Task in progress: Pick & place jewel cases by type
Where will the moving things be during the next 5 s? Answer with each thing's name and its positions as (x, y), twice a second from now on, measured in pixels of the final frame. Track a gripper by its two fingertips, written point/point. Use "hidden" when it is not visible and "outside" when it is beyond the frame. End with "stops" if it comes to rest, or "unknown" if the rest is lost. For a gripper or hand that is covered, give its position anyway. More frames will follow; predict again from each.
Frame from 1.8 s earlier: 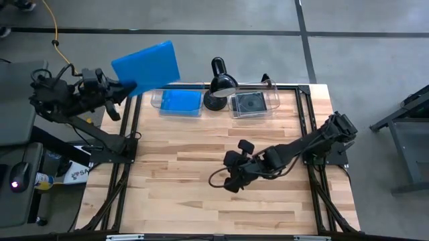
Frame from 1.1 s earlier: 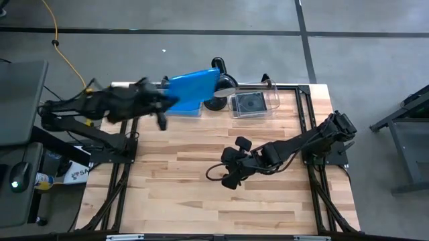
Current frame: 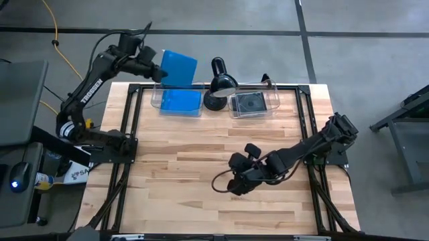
blue jewel case: (178, 69) (178, 78) (173, 88) (178, 91) (181, 94) (180, 95) (181, 96) (181, 97) (183, 98) stops
robot's left gripper: (166, 73)/(167, 74) (168, 81)/(169, 81) (164, 91)/(164, 91) (172, 93)/(172, 93) (172, 99)/(173, 99) (172, 99)/(173, 99) (171, 99)/(175, 99) (170, 98)/(175, 98) (168, 92)/(174, 93) (166, 86)/(171, 89) (167, 80)/(171, 86)
robot's right gripper: (230, 166)/(230, 166) (229, 160)/(229, 160) (228, 158)/(228, 158) stops

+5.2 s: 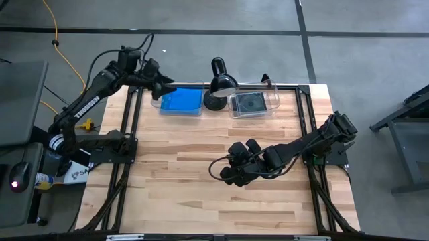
robot's left gripper: (173, 81)/(176, 89) (185, 81)/(185, 93) (172, 83)/(172, 100) (173, 108)/(173, 121) (167, 116)/(167, 116) (156, 113)/(156, 114) (154, 120)/(154, 120) (156, 122)/(156, 122) (157, 124)/(157, 124) (154, 120)/(154, 120) (153, 119)/(153, 119)
robot's right gripper: (227, 156)/(227, 156) (227, 157)/(227, 157) (227, 158)/(227, 158) (222, 159)/(222, 159) (231, 147)/(231, 147) (266, 131)/(266, 131) (272, 135)/(272, 135) (266, 131)/(266, 131) (266, 126)/(266, 126) (278, 121)/(278, 121) (284, 119)/(284, 119)

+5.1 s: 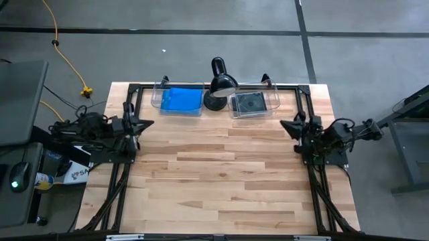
robot's left gripper: (154, 122)/(154, 122) (160, 125)/(160, 125) (162, 125)/(162, 125) (165, 127)/(165, 127) (166, 127)/(166, 127) (166, 126)/(166, 126) (169, 128)/(169, 128) (170, 132)/(170, 132) (171, 144)/(171, 144) stops
robot's right gripper: (282, 121)/(282, 121) (277, 124)/(277, 124) (275, 123)/(275, 123) (272, 126)/(272, 126) (273, 125)/(273, 125) (272, 128)/(272, 128) (268, 135)/(268, 135) stops

